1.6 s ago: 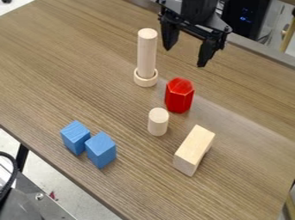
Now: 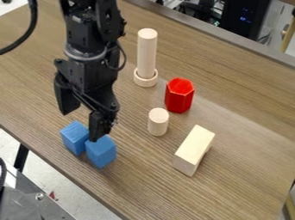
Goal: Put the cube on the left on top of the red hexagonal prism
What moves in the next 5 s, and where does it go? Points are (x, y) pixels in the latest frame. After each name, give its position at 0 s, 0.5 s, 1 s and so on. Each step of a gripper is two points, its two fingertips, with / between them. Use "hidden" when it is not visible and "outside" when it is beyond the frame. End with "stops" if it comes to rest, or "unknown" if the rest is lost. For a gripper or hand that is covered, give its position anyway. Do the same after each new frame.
blue cube: (76, 137) (76, 137) (76, 137) (75, 137) (70, 133) (81, 132) (131, 110) (175, 85) (183, 80) stops
blue cube: (100, 150) (101, 150) (102, 150) (105, 151) (109, 152) (110, 152) (114, 154) stops
black robot gripper: (68, 113)/(94, 139) (65, 117)/(91, 144) (63, 119)/(88, 145) (65, 116)/(88, 139) (60, 123)/(79, 140) (72, 122)/(89, 138) (123, 100)/(140, 116) (166, 77)/(181, 92) (174, 73)/(190, 87) (174, 71)/(191, 86) (174, 73)/(192, 90)

